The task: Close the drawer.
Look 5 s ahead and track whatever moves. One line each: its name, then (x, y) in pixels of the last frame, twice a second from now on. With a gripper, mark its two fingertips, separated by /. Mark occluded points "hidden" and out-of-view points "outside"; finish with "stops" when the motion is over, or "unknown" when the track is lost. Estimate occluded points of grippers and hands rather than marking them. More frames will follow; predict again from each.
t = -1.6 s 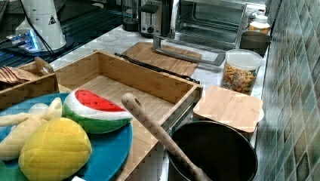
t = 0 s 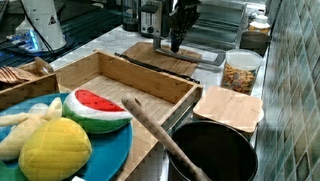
wooden drawer with black handle: (127, 95) (127, 95) (127, 95) (126, 96) (125, 96) (120, 100) (110, 108) (90, 123) (70, 139) stops
black robot gripper: (174, 51)/(176, 52) (180, 59)/(183, 60) (180, 63)/(183, 64) (170, 67)/(173, 68) (155, 70)/(159, 71) (154, 74)/(158, 75) (146, 80)/(150, 81) (130, 92)/(134, 94) (113, 104)/(118, 106) stops

